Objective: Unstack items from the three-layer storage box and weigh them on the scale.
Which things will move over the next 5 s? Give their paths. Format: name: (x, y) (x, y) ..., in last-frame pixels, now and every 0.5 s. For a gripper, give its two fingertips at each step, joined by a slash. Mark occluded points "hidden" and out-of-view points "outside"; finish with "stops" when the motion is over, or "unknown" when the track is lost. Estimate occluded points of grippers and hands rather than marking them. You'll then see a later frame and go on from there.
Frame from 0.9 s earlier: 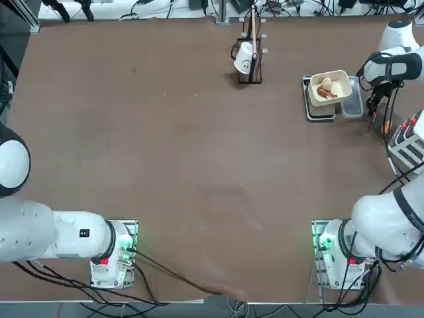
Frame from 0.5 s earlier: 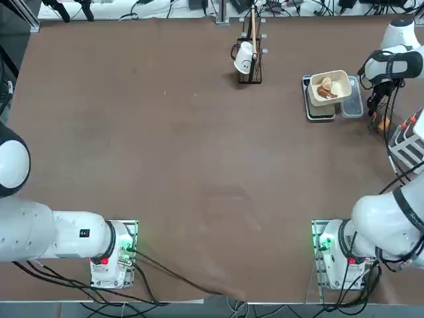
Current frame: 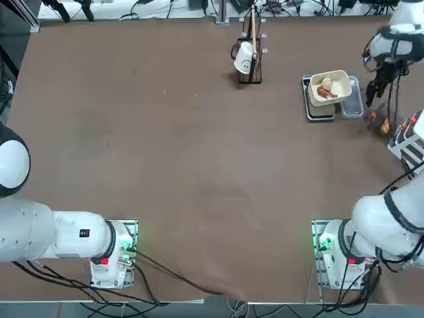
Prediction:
orange-brown food piece: (385, 125) (385, 125) (384, 125) (384, 125) (384, 125) (384, 125) (384, 116) (385, 108) (366, 93) (336, 79) (326, 85)
right gripper: (368, 106)/(379, 97) (378, 103)/(397, 103) (378, 113)/(396, 115) (378, 124)/(395, 127) (378, 123)/(391, 127) (378, 123)/(389, 126) (378, 114)/(389, 117) (379, 105)/(390, 107) (361, 90)/(371, 94) (333, 74)/(343, 82) (335, 75)/(348, 85)

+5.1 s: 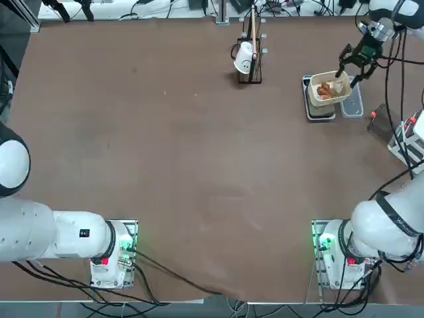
translucent drawer with red knob: (384, 124) (384, 124) (384, 124) (384, 124) (388, 127) (398, 134) (405, 139) stops
right gripper: (337, 77)/(352, 87) (362, 99)/(368, 100) (364, 108)/(369, 107) (366, 116)/(370, 114) (371, 123)/(375, 121) (381, 132)/(385, 130) (389, 139)/(392, 136) (390, 140)/(393, 137) (390, 138)/(394, 136) (392, 115)/(396, 113) (385, 80)/(395, 82)

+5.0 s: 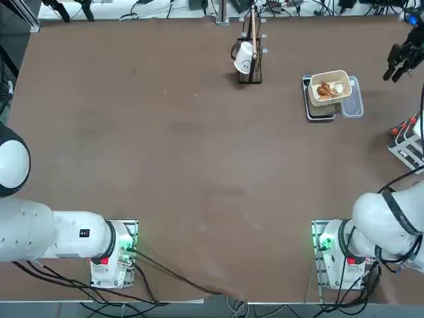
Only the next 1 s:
right gripper: (385, 80)/(395, 82) (367, 52)/(383, 54) (349, 23)/(372, 25)

